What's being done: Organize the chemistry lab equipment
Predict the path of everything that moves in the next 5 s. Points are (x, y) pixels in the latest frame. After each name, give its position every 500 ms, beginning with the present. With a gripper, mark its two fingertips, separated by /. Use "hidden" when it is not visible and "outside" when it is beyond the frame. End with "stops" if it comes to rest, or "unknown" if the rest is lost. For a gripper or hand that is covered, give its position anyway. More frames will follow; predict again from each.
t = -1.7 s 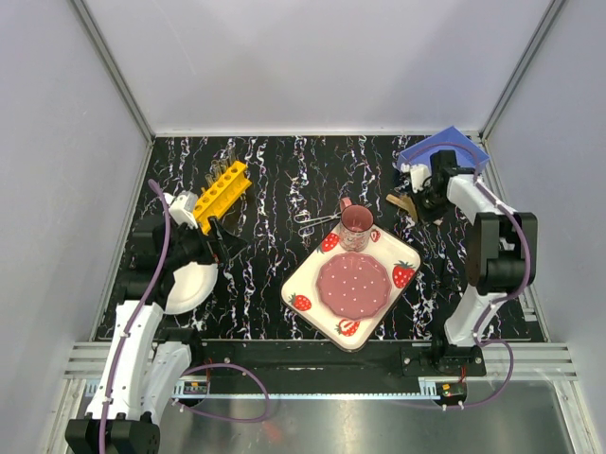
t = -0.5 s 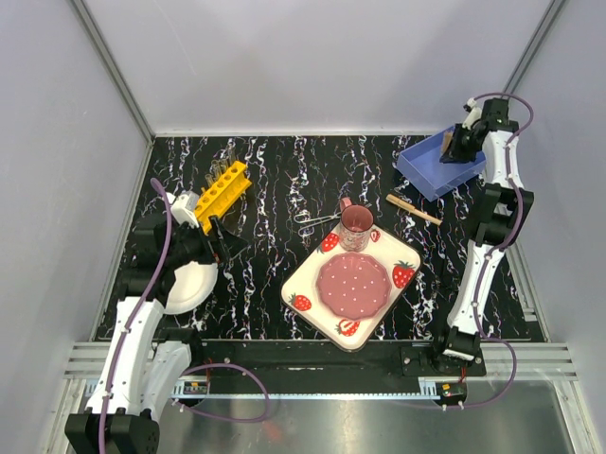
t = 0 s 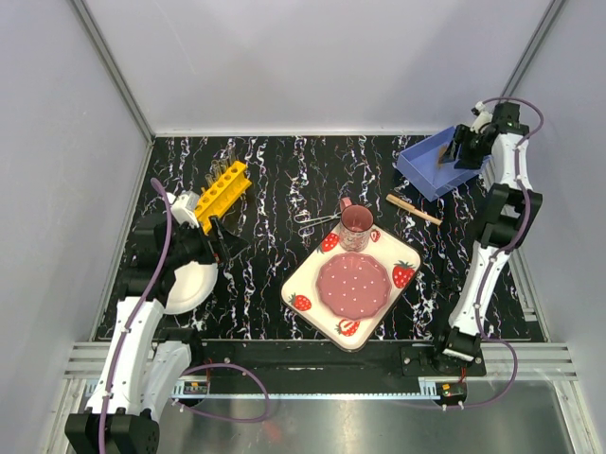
metal crucible tongs: (327, 219) (327, 219) (327, 219) (327, 219) (327, 219) (327, 219) (323, 219) (304, 230) (298, 233) (292, 236) (292, 236)
robot's left gripper: (225, 243)/(247, 242) (246, 240)/(273, 244) (265, 214)/(291, 227) (291, 204)/(310, 216) (303, 213)/(316, 220) (309, 219)/(318, 225) (304, 222)/(311, 226) (284, 235)/(288, 237) (269, 244)/(275, 245) (272, 231)/(289, 235) (279, 230)/(292, 238)
robot's right gripper: (439, 162)/(453, 166) (424, 181)/(441, 180) (412, 205)/(427, 199) (411, 205)/(425, 199) stops

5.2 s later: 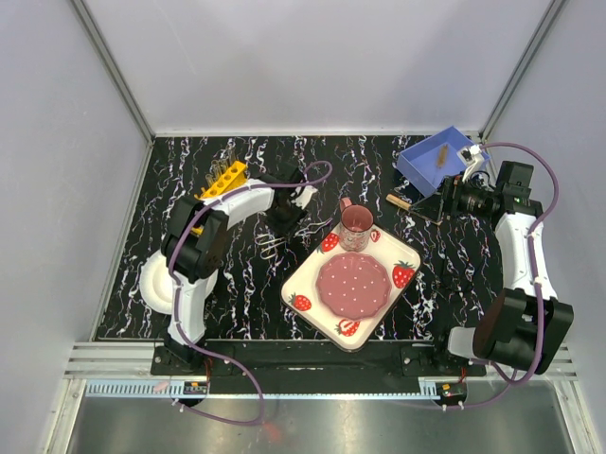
metal crucible tongs: (292, 236) (283, 237) (277, 239) (276, 240) (276, 240) (276, 240) (276, 240) (276, 240) (270, 237) (263, 234) (259, 232)
robot's left gripper: (280, 234)/(290, 241) (278, 240)/(282, 242) (270, 242)/(278, 243) (276, 213)/(293, 216) (290, 210)/(303, 211) (291, 209)/(303, 210) (293, 206)/(303, 208) (292, 207)/(300, 210) (297, 208)/(298, 208) (288, 207)/(289, 207) (273, 190)/(274, 190)

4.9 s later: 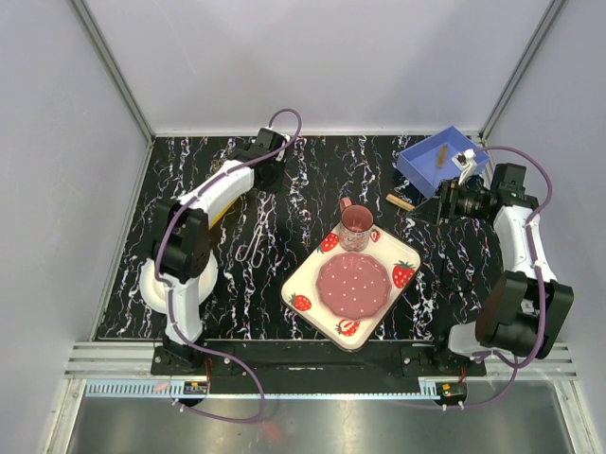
metal crucible tongs: (259, 232) (260, 233) (262, 234) (265, 234) (267, 235) (271, 235) (279, 223) (363, 169) (425, 154) (430, 164) (401, 185)
robot's left gripper: (273, 190)/(274, 191) (272, 189)/(272, 189) (269, 188)/(269, 188) (268, 191)/(269, 191) (266, 191)/(267, 191) (267, 191)/(268, 191) (223, 170)/(251, 162) (194, 192)/(225, 185) (202, 225)/(232, 224) (203, 234)/(233, 233) (204, 234)/(234, 234)
robot's right gripper: (407, 214)/(418, 210) (354, 218)/(360, 207) (288, 214)/(297, 209) (269, 212)/(280, 215) (263, 213)/(266, 213) (265, 212)/(266, 212) (268, 203)/(268, 203) (356, 142)/(357, 142) (444, 123)/(444, 123) (451, 139)/(451, 139) (456, 142)/(458, 143)

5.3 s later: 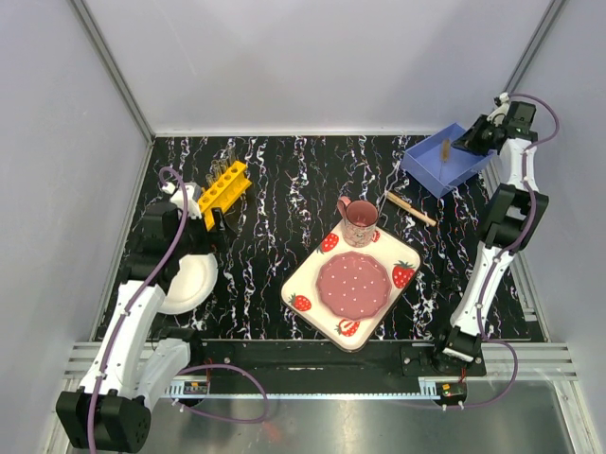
brown test tube brush: (444, 155) (444, 155) hidden hidden hidden hidden (444, 153) (446, 153) (452, 154) (456, 154) hidden
wooden test tube clamp: (411, 209) (408, 211) (408, 211) (408, 211) (408, 211) (414, 199) (441, 166) (452, 152) (444, 160) (437, 166) (437, 166)
robot's right gripper: (452, 145)/(453, 146) (423, 162)/(428, 165) (396, 187)/(410, 184) (399, 201)/(412, 197) (398, 205)/(404, 203) (402, 204)/(405, 202) (443, 148)/(446, 148) (450, 146)/(453, 147) (446, 150)/(454, 153) (437, 146)/(450, 149) (379, 178)/(392, 176)

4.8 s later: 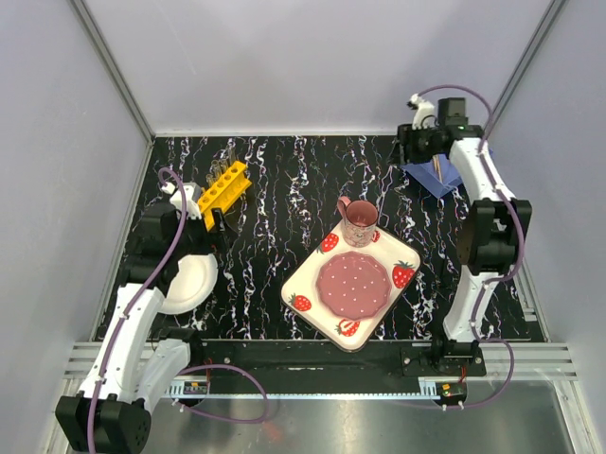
metal crucible tongs: (381, 199) (381, 199) (381, 197) (388, 198) (399, 204) (411, 223) (413, 228) stops
robot's right gripper: (389, 163)/(401, 161) (375, 200)/(389, 197) (383, 203)/(389, 201) (392, 204)/(394, 203) (409, 212)/(409, 212) (422, 233)/(422, 233) (408, 201)/(413, 198) (392, 202)/(400, 200) (387, 199)/(395, 197) (392, 196)/(394, 195) (395, 199)/(395, 199)

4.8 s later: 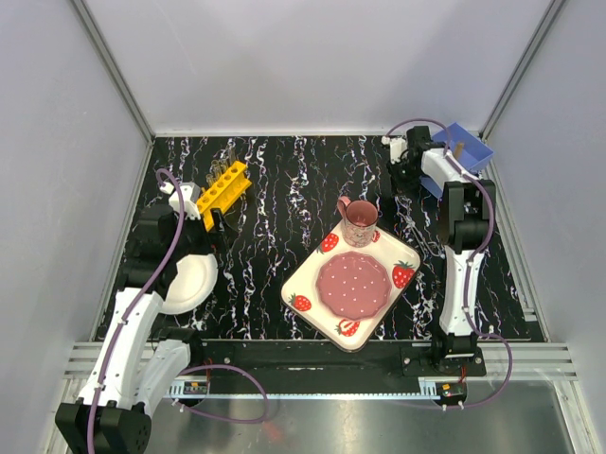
metal crucible tongs: (414, 228) (419, 225) (419, 209) (413, 197) (414, 195) (415, 193) (416, 192) (388, 169) (368, 177) (362, 184) (396, 166)
robot's left gripper: (207, 232)/(236, 233) (227, 234)/(252, 233) (296, 210)/(316, 215) (371, 186)/(392, 195) (390, 181)/(409, 189) (406, 181)/(417, 186) (420, 183)/(420, 183) (394, 155)/(394, 155) (364, 165)/(364, 165) (363, 167)/(363, 167) (313, 150)/(320, 154)
robot's right gripper: (393, 196)/(394, 195) (402, 185)/(403, 185) (411, 170)/(412, 170) (414, 161)/(415, 160) (419, 157)/(420, 157) (417, 153)/(418, 153) (417, 152)/(420, 151) (405, 153)/(432, 136) (368, 190)/(377, 180) (357, 204)/(357, 203) (381, 187)/(381, 187)

